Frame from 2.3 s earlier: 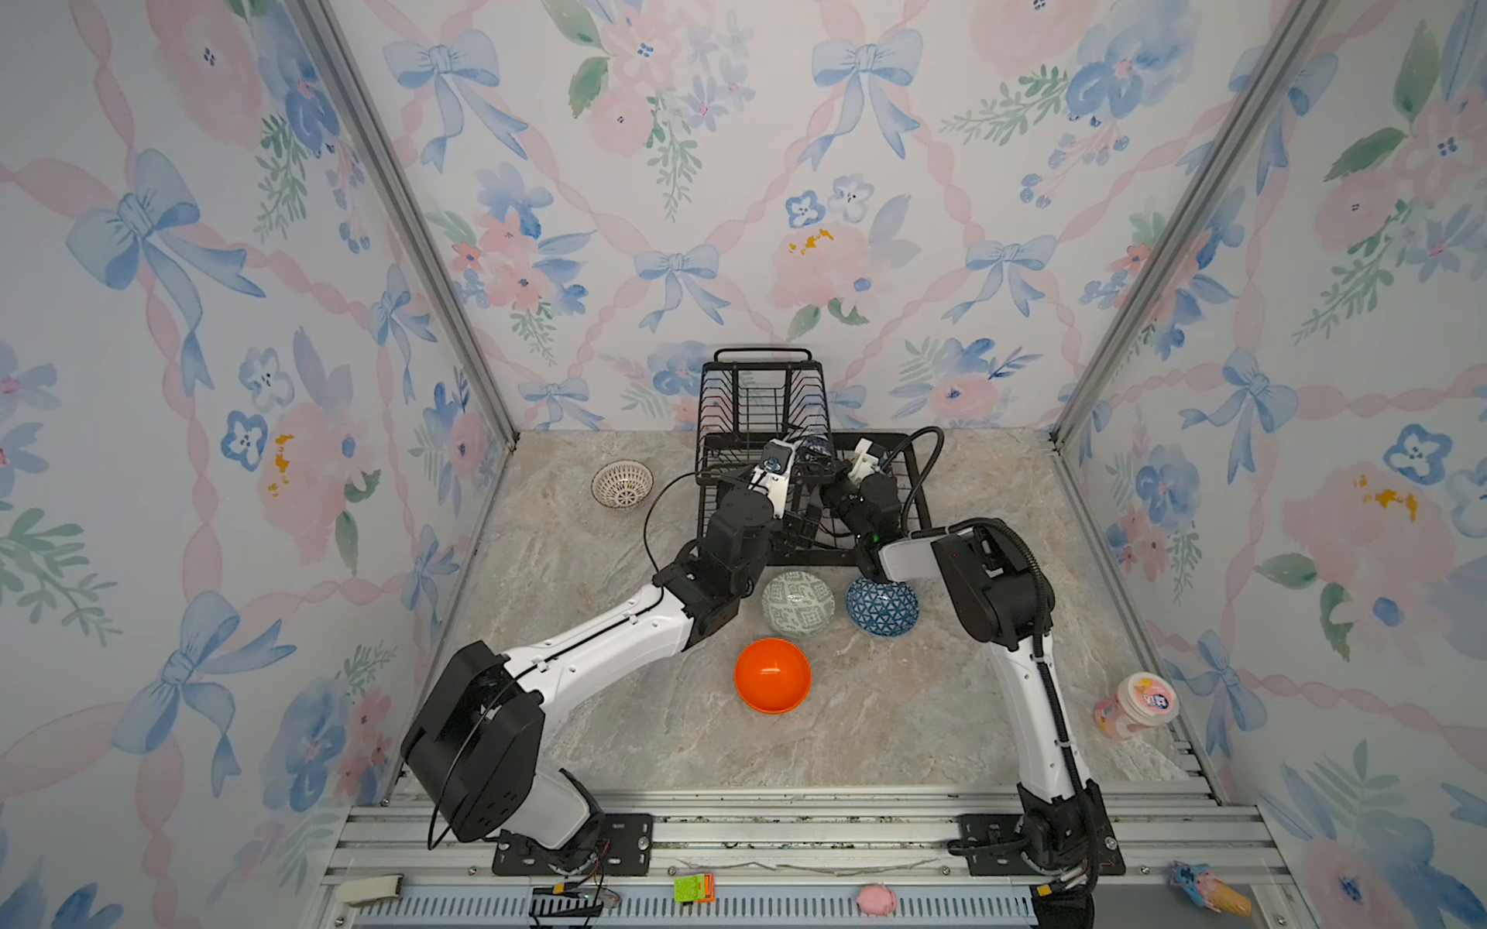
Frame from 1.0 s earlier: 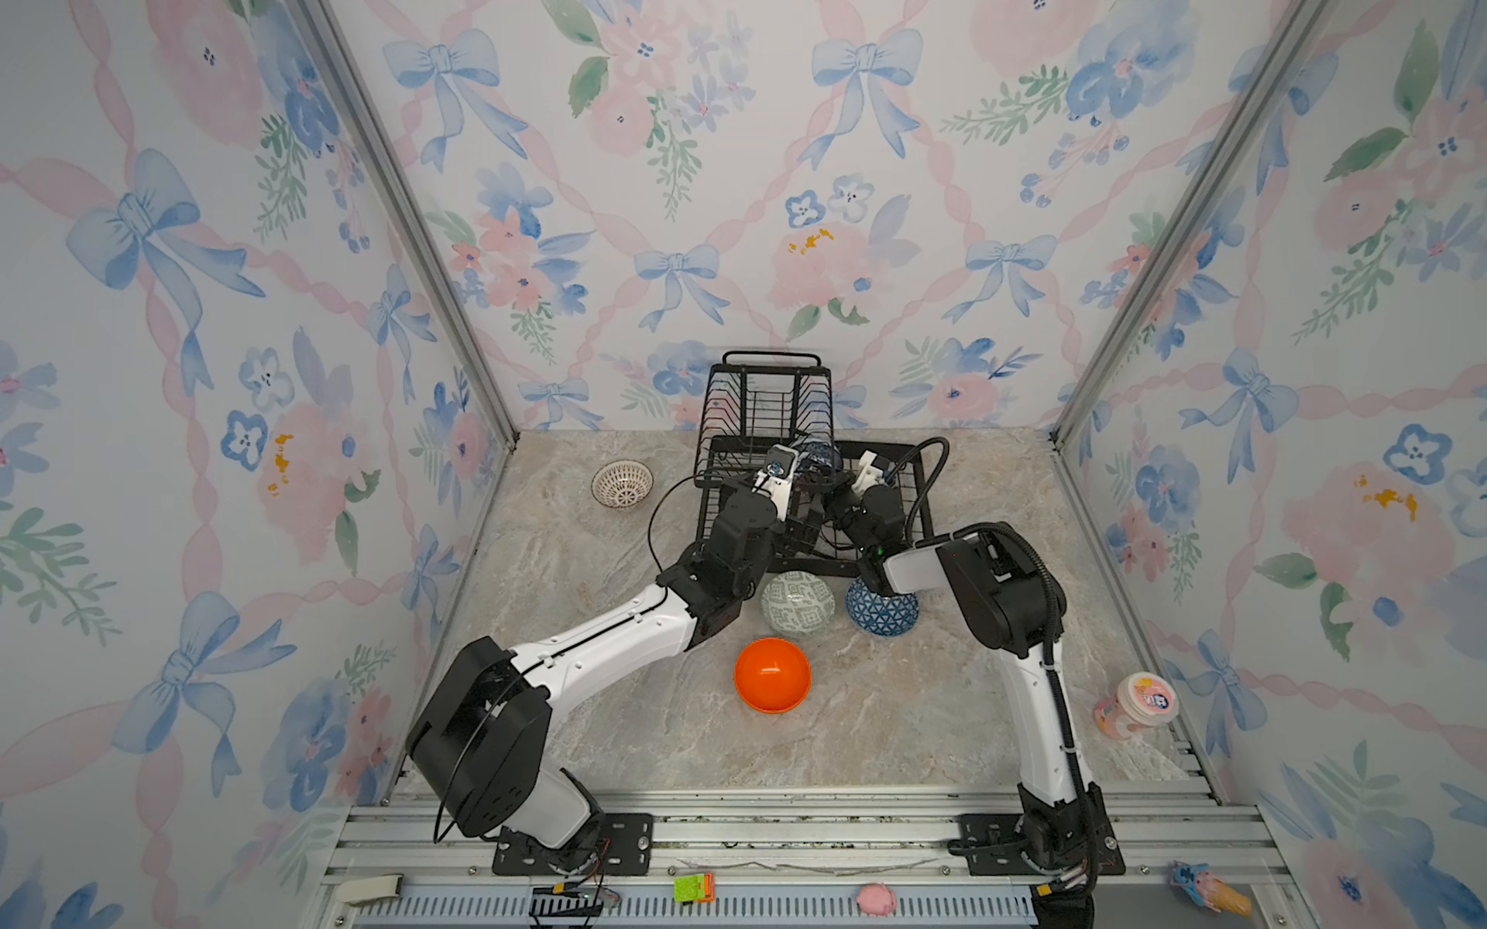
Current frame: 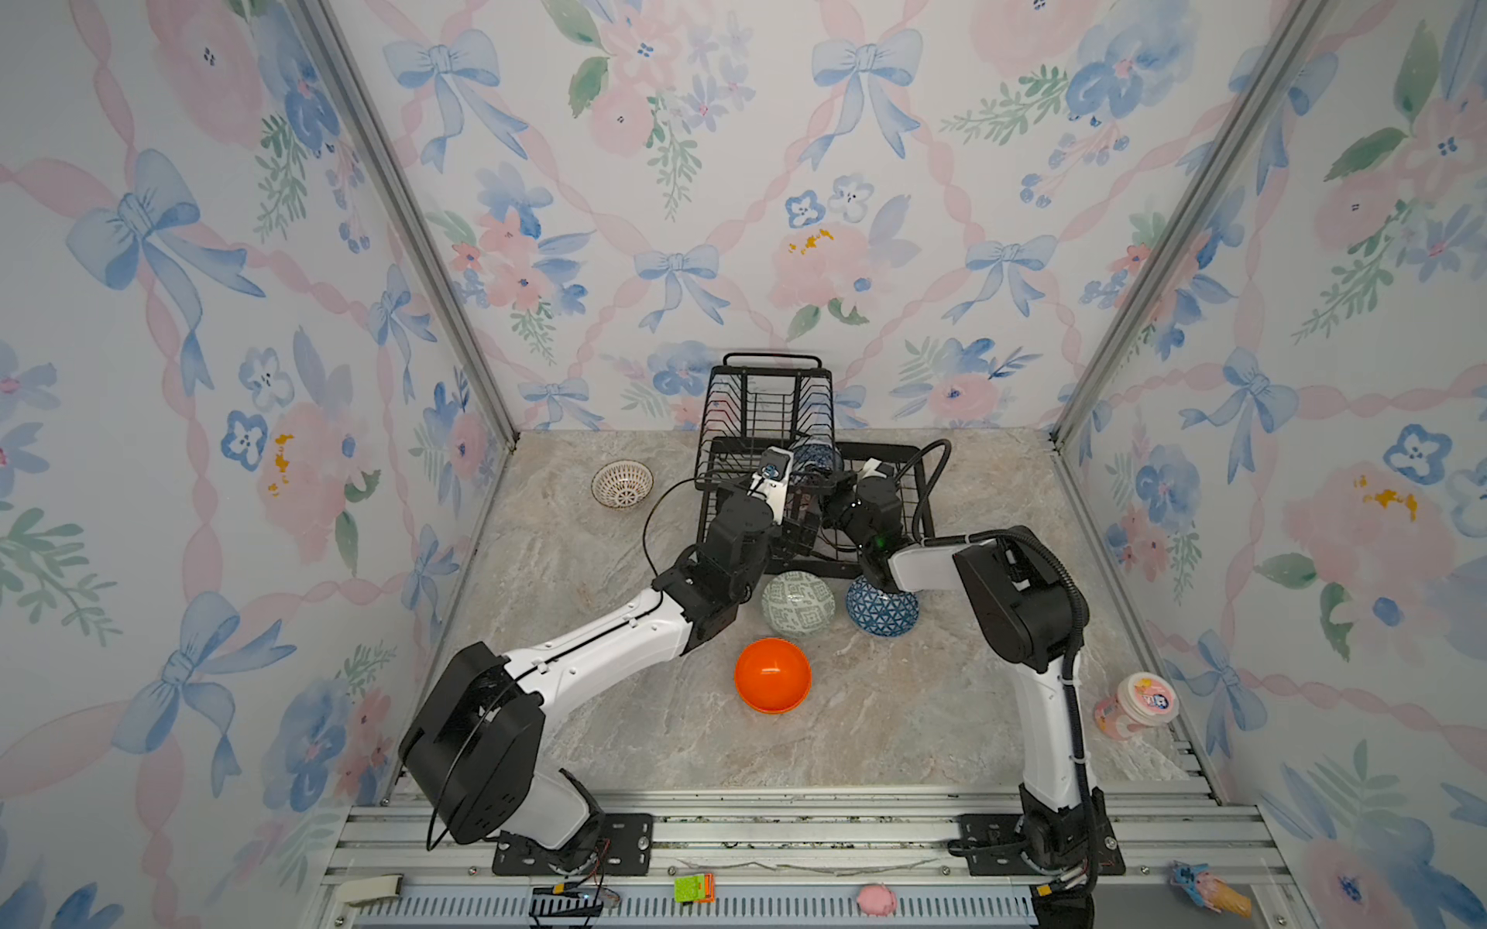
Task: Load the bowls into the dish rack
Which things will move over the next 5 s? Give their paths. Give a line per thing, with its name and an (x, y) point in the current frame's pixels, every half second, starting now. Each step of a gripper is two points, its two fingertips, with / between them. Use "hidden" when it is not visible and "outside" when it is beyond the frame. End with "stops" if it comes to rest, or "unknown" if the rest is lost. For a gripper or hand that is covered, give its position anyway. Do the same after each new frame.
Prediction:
robot's left gripper: (753, 478)/(814, 498) (751, 478)/(812, 499) (750, 479)/(811, 498) (745, 479)/(807, 498) (743, 479)/(805, 498) (741, 483)/(803, 502) (738, 487)/(800, 503) (724, 504)/(786, 518) (704, 510)/(767, 521) stops
robot's right gripper: (806, 468)/(806, 470) (804, 471)/(804, 474) (799, 475)/(799, 481) (799, 476)/(800, 488) (800, 476)/(801, 489) (804, 480)/(805, 495) (815, 481)/(818, 499) (832, 486)/(840, 510) (882, 467)/(911, 502) (920, 513)/(966, 537) (919, 528)/(949, 537)

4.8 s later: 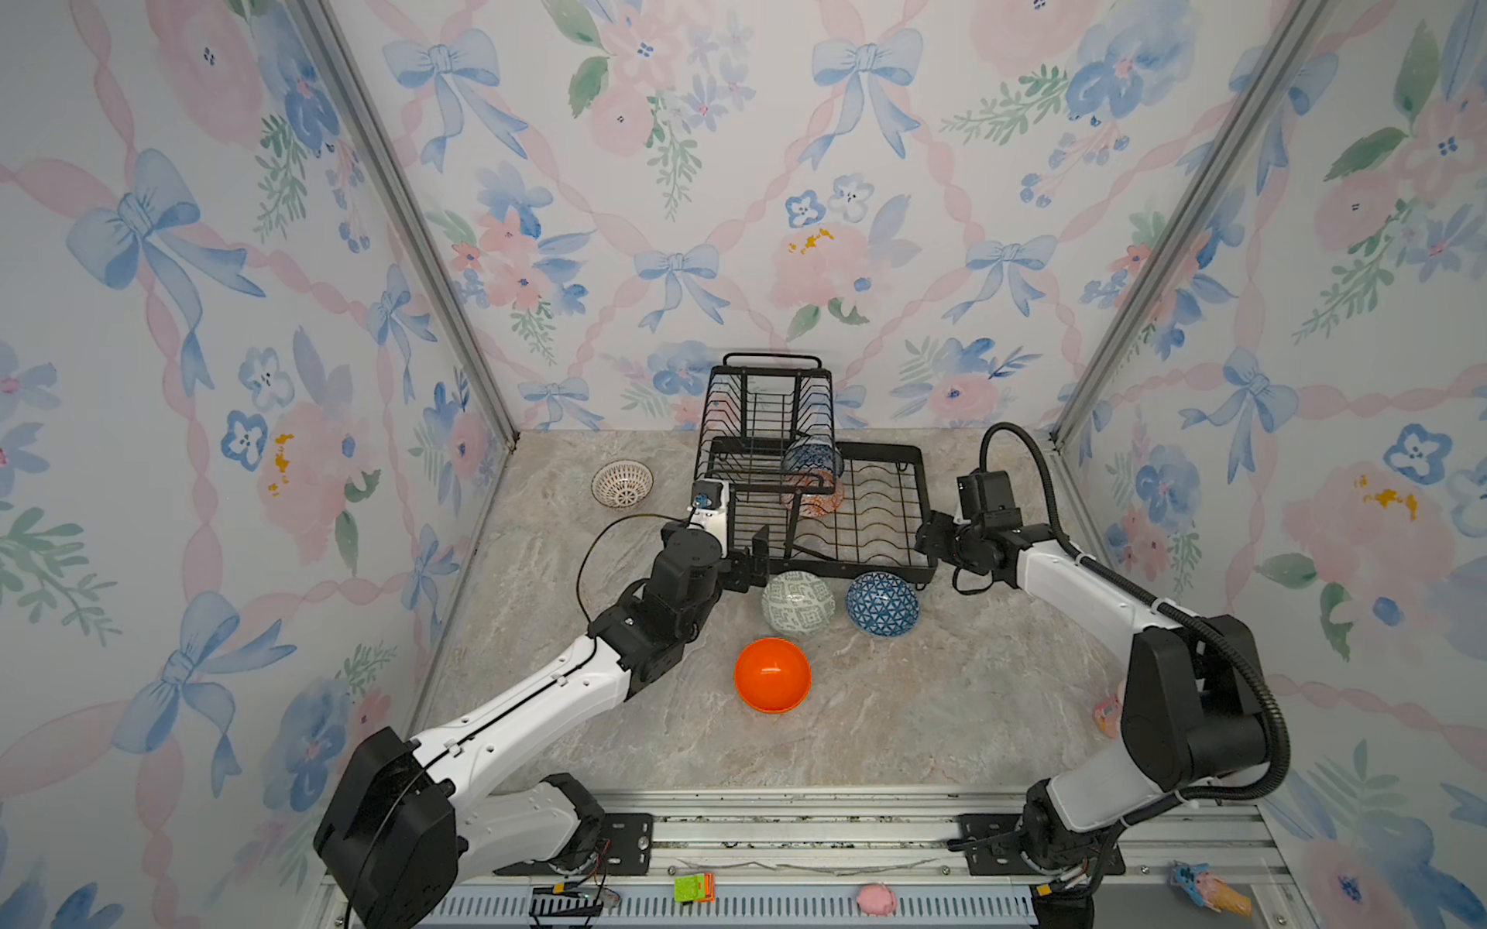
robot's left gripper: (703, 519)/(766, 529) (706, 524)/(768, 533) (704, 532)/(765, 541) (701, 550)/(761, 559) (703, 569)/(762, 579) (719, 595)/(775, 603) (748, 591)/(791, 596) (751, 604)/(786, 609) (761, 605)/(779, 608) (770, 602)/(773, 602) (768, 595)/(770, 596)
robot's right gripper: (918, 534)/(955, 547) (920, 532)/(939, 538) (926, 527)/(930, 528) (920, 515)/(927, 516) (908, 505)/(952, 515) (911, 518)/(965, 529) (913, 527)/(968, 537) stops

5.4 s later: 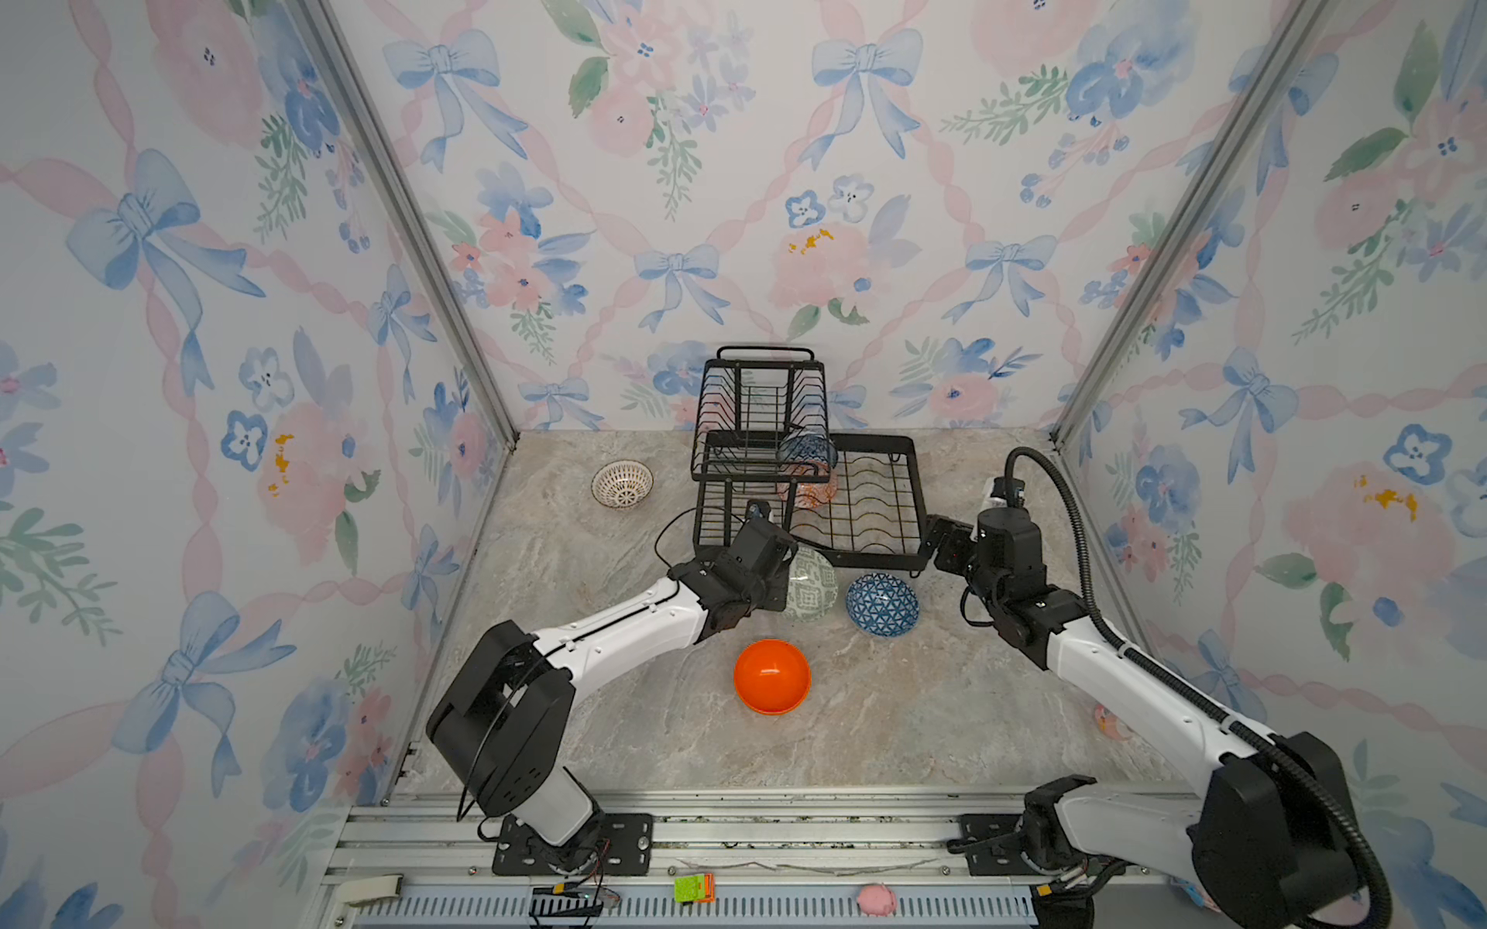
green patterned bowl: (802, 583) (792, 571) (797, 534) (796, 479) (783, 418) (774, 398) (774, 401) (774, 404) (768, 406) (767, 403) (780, 411)
robot's left gripper: (765, 575)/(767, 575) (754, 563)/(756, 563) (753, 529)/(755, 529) (757, 473)/(759, 473) (736, 409)/(739, 409) (730, 398)/(733, 398) (734, 397)/(736, 397) (740, 408)/(742, 408) (738, 410)/(740, 410) (745, 420)/(748, 420) (736, 416)/(772, 415)
robot's right gripper: (926, 519)/(981, 534) (929, 521)/(984, 536) (934, 499)/(990, 516) (913, 436)/(958, 461) (872, 369)/(900, 408) (814, 344)/(826, 386) (785, 329)/(787, 370) (777, 335)/(777, 370) (770, 350)/(770, 368) (773, 363)/(773, 368) (783, 381)/(783, 384)

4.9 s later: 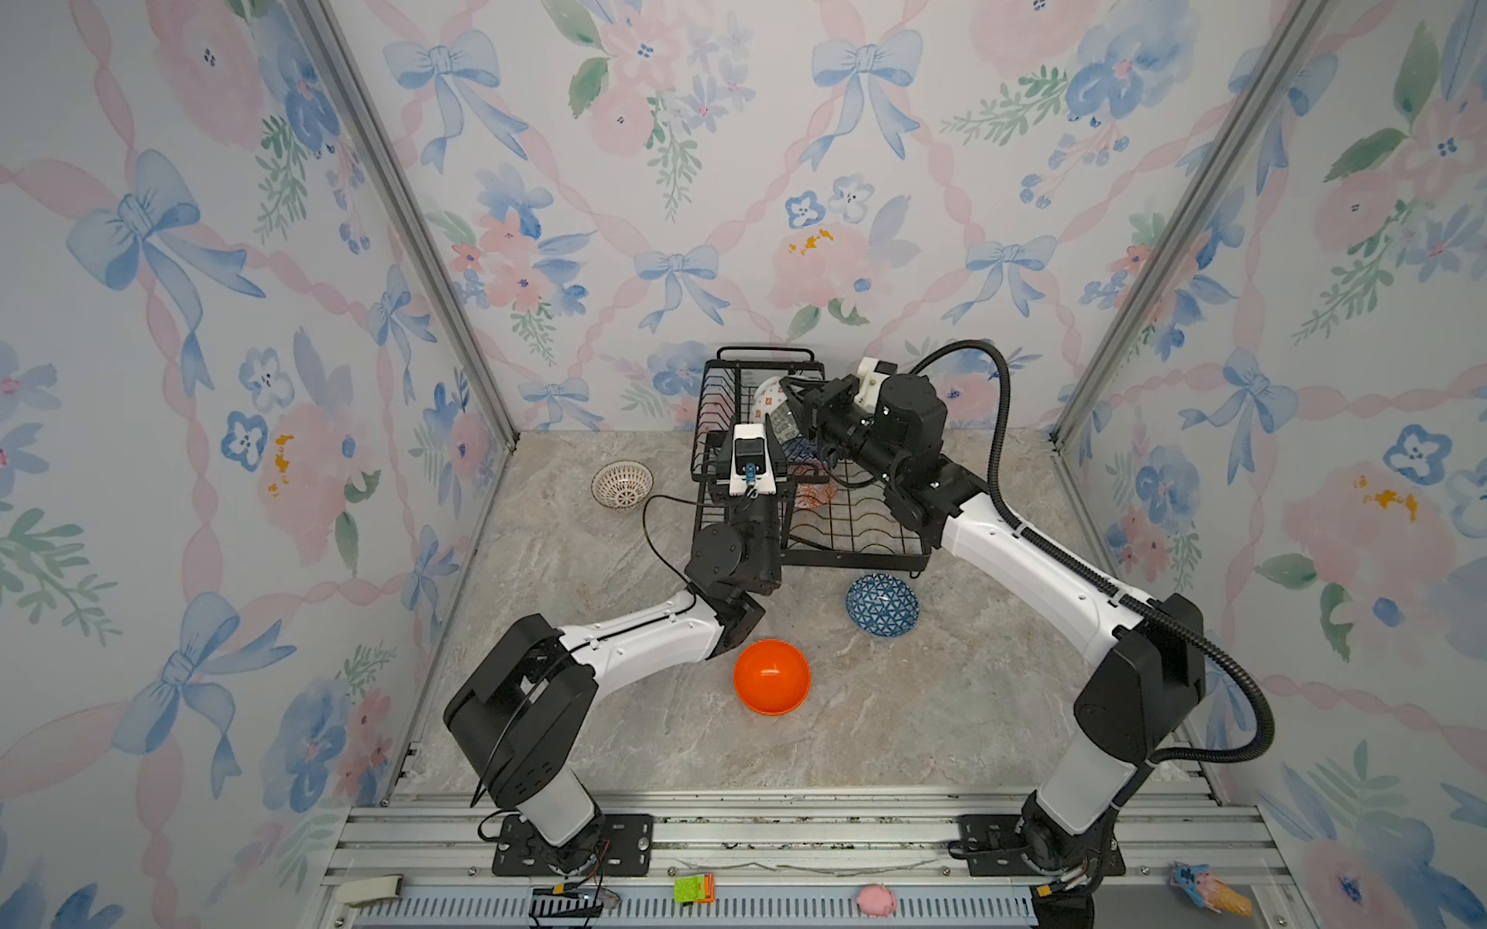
green patterned bowl: (776, 409) (809, 416) (880, 420) (901, 468) (881, 478) (848, 497) (831, 505) (822, 508) (817, 509) stops
robot's left gripper: (738, 416)/(769, 416) (708, 418)/(783, 417) (729, 432)/(801, 441) (726, 471)/(793, 483) (721, 506)/(782, 516) (721, 515)/(781, 525) stops
robot's right gripper: (783, 379)/(783, 382) (809, 387)/(809, 390) (904, 391)/(904, 394) (913, 442)/(914, 444) (886, 455)/(887, 458) (855, 476)/(855, 478) (829, 478)/(829, 480) (806, 473)/(806, 475) (793, 478)/(793, 481) (791, 479)/(791, 481) (806, 481)/(805, 483)

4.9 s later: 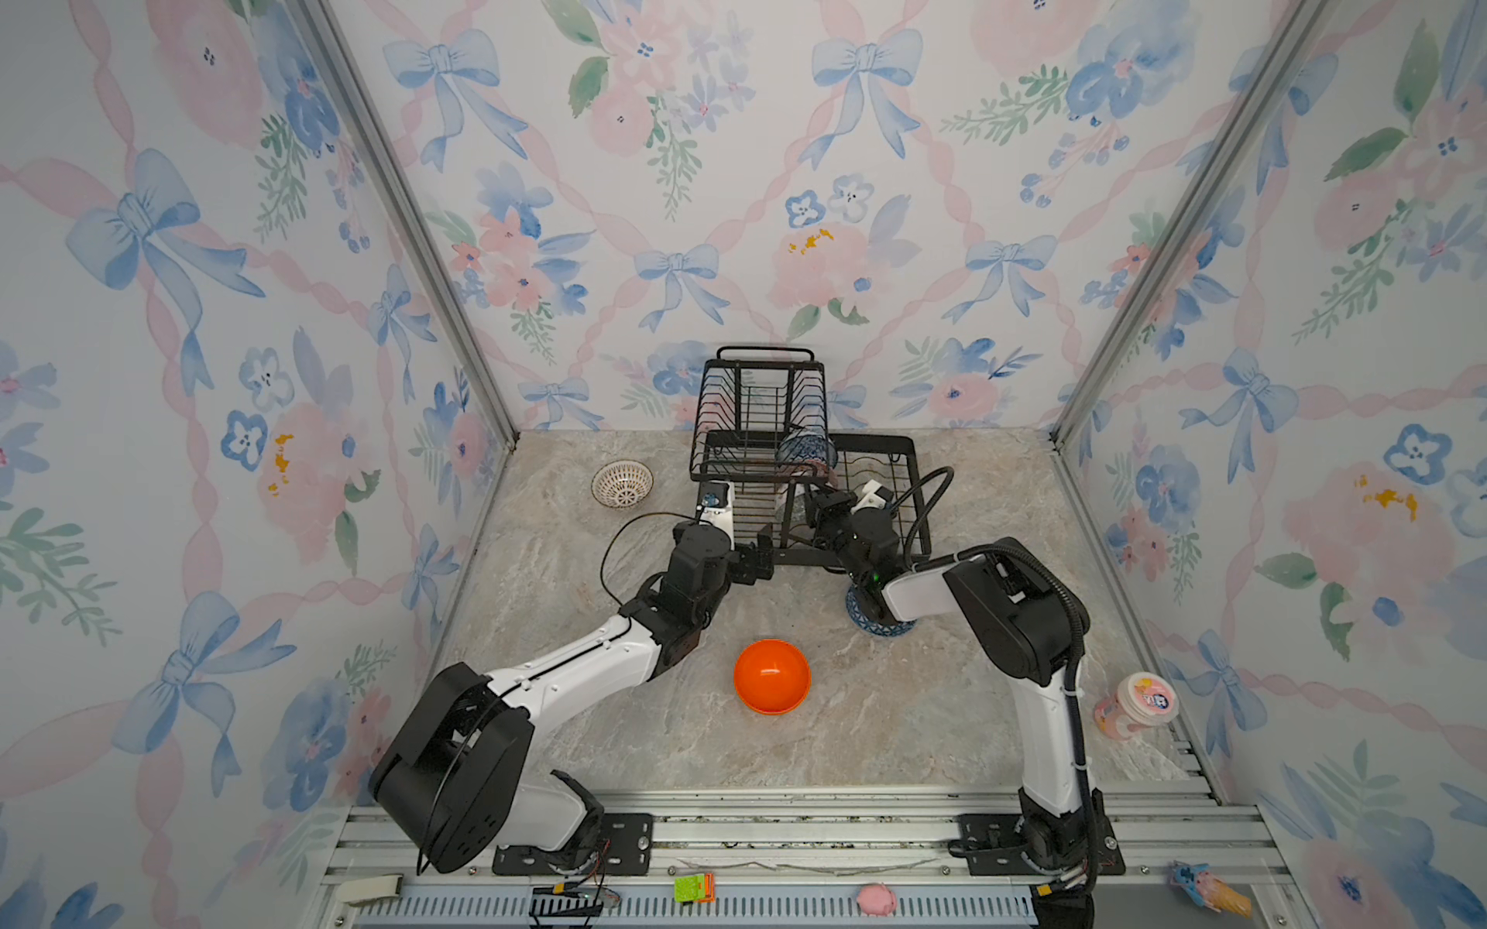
robot's left gripper: (712, 520)/(770, 527) (712, 520)/(770, 527) (709, 529)/(767, 537) (709, 529)/(767, 537) (709, 527)/(767, 535) (709, 527)/(767, 535) (711, 531)/(768, 538) (710, 565)/(766, 568) (710, 594)/(764, 596) (714, 620)/(763, 625) (730, 655)/(762, 660)
robot's right gripper: (804, 481)/(803, 483) (799, 492)/(798, 494) (806, 495)/(805, 498) (807, 495)/(804, 501) (805, 497)/(803, 505) (807, 505)/(805, 516) (822, 494)/(821, 506) (870, 481)/(884, 508) (885, 503)/(931, 529) (891, 532)/(944, 548) (893, 543)/(946, 558)

